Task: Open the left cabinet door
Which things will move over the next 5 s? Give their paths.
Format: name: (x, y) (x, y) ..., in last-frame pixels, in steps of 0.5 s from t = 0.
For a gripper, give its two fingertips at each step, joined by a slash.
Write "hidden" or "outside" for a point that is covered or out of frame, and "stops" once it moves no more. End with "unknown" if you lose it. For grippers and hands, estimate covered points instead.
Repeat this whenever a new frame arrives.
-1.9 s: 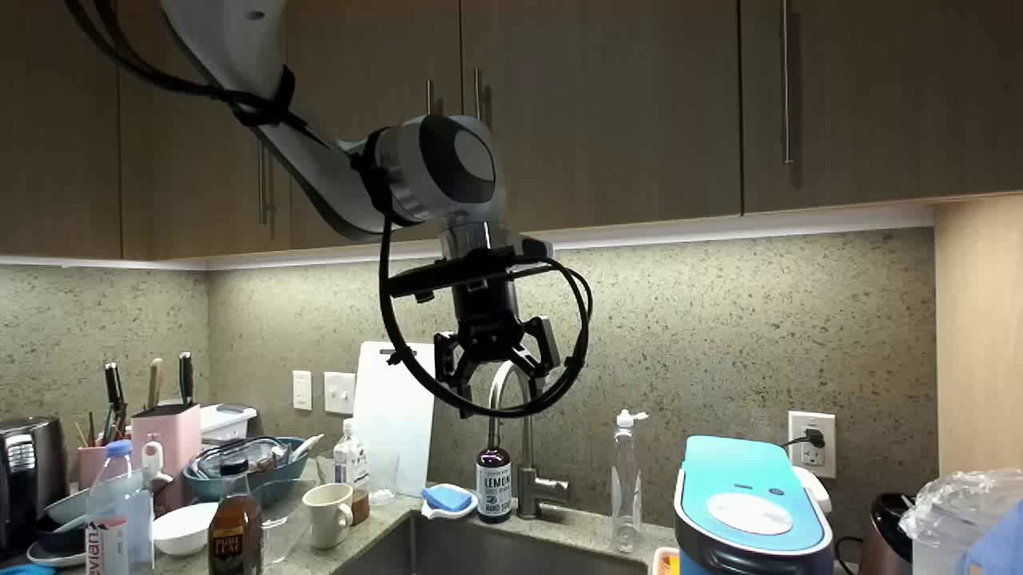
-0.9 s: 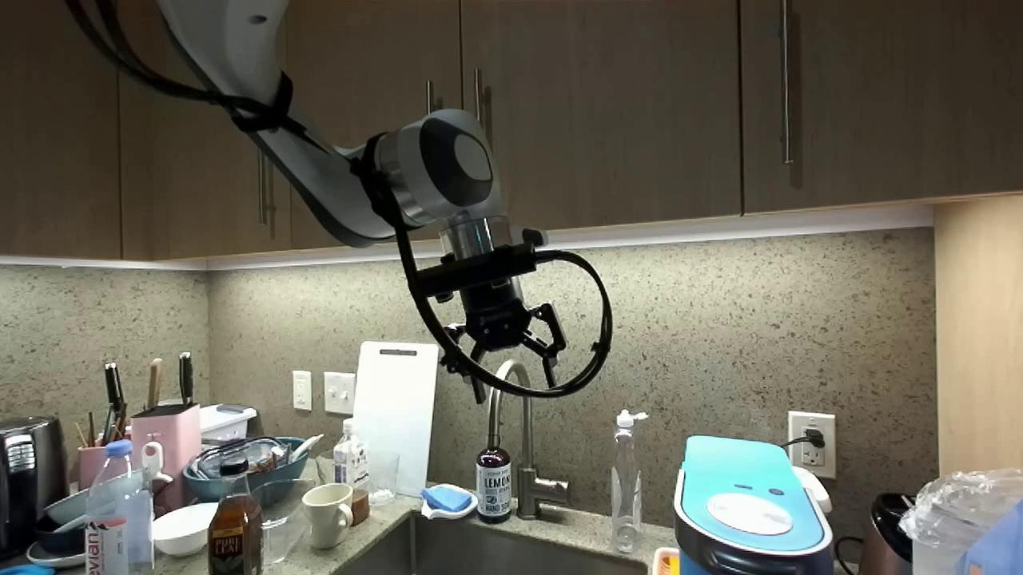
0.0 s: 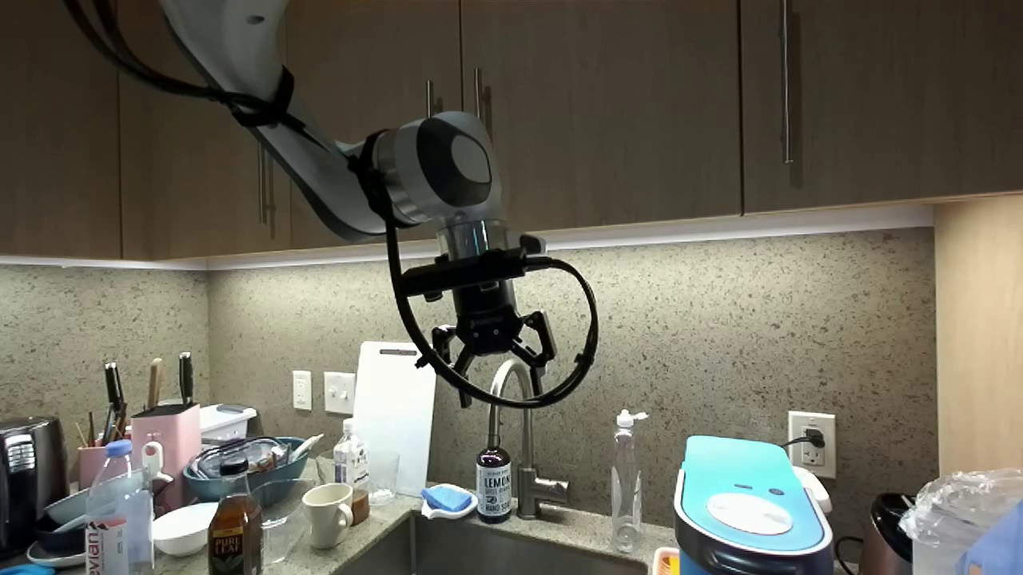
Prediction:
gripper: (538, 398)/(472, 406) (540, 397)/(474, 406) (442, 405)/(382, 419) (425, 410)/(367, 424) (335, 468)/(264, 476) (227, 507)/(152, 511) (278, 426)/(220, 436) (288, 352)/(243, 366) (287, 336)/(244, 350) (321, 279)/(291, 286) (350, 227)/(332, 227)

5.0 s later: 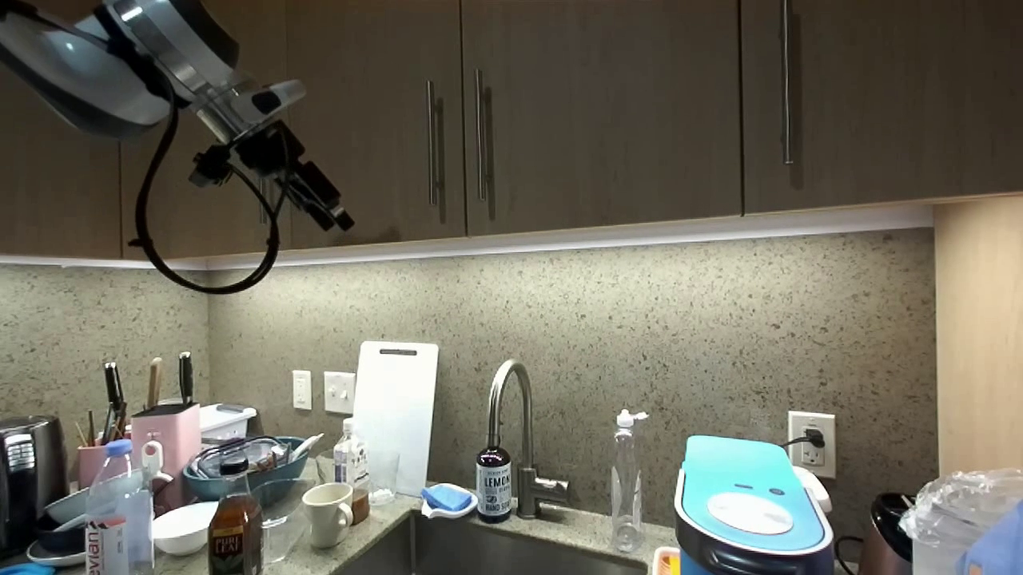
gripper: (350, 227)/(332, 227) (356, 217)/(342, 214) (406, 174)/(396, 171) (414, 164)/(404, 161) (407, 177)/(396, 174) (419, 168)/(406, 166) (443, 141)/(431, 140) (443, 152)/(426, 149) (444, 152)/(425, 149) (441, 151)/(430, 149) (447, 148)/(444, 148)

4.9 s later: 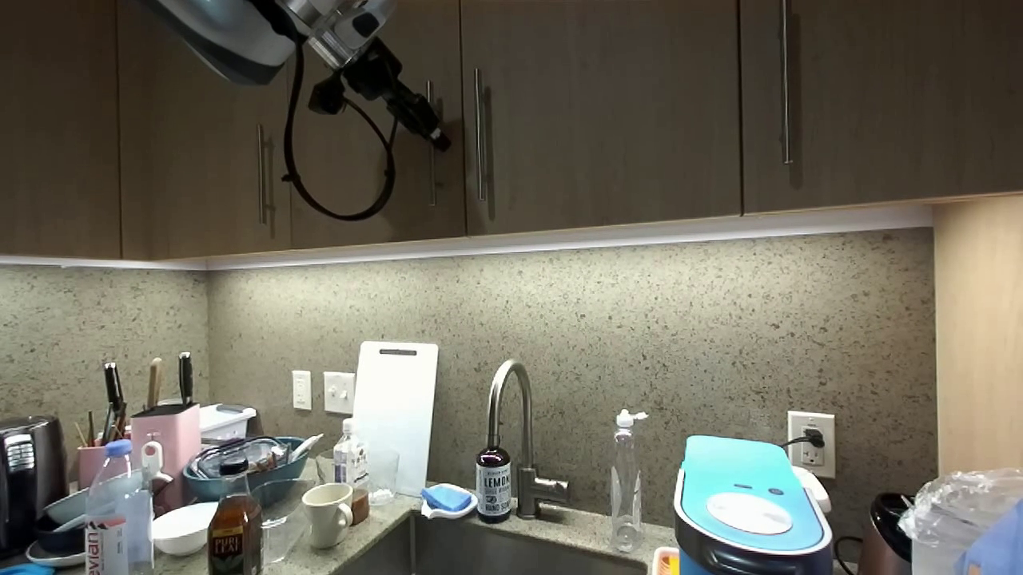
brown wooden cabinet door: (376, 120) (373, 120) (369, 119) (360, 118) (342, 116) (323, 115) (304, 114) (280, 113) (242, 113) (224, 113) (221, 113)
gripper: (447, 148)/(444, 147) (439, 144)/(437, 144) (428, 139)/(426, 139) (417, 136)/(416, 136) (378, 122)/(379, 123) (329, 110)/(330, 110) (295, 103)/(296, 104) (268, 100)/(270, 101) (204, 100)/(205, 101) (187, 110)/(187, 110) (189, 110)/(189, 110)

